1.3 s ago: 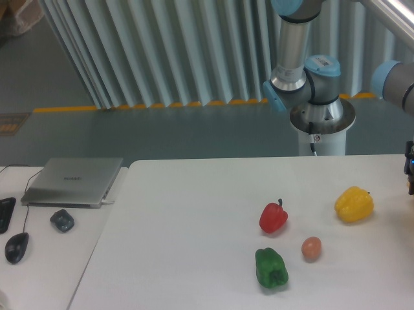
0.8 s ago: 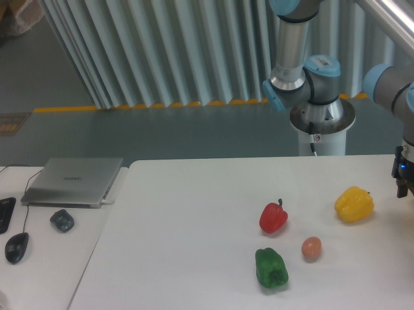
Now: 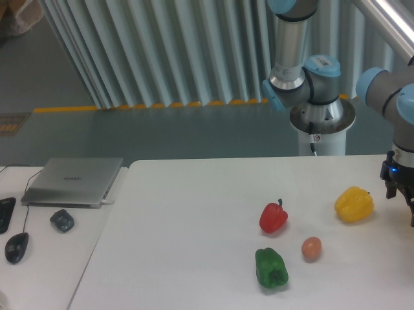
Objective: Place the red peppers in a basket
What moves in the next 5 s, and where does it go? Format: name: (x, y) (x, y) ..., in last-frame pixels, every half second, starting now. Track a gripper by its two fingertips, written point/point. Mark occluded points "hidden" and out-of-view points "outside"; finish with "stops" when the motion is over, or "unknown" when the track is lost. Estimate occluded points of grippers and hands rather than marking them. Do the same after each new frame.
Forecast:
red bell pepper: (274, 218) (274, 218) (274, 218) (274, 218) (274, 218) (275, 217) (282, 216) (289, 215) (308, 213) (368, 212) hidden
gripper: outside/(392, 198) (409, 222)/(383, 198) (381, 231)/(348, 210) (318, 232)/(288, 215) (278, 224)/(252, 209) (277, 223)/(253, 208) (286, 225)/(262, 210) (281, 224)/(268, 216) (317, 216)/(304, 207) (386, 219)/(373, 207) outside/(405, 204)

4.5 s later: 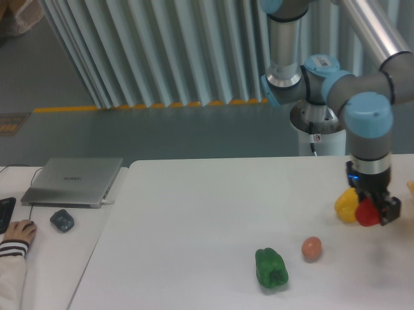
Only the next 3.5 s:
gripper: (386, 219)/(373, 207) outside/(405, 204) outside outside outside outside outside (400, 240)/(379, 213)

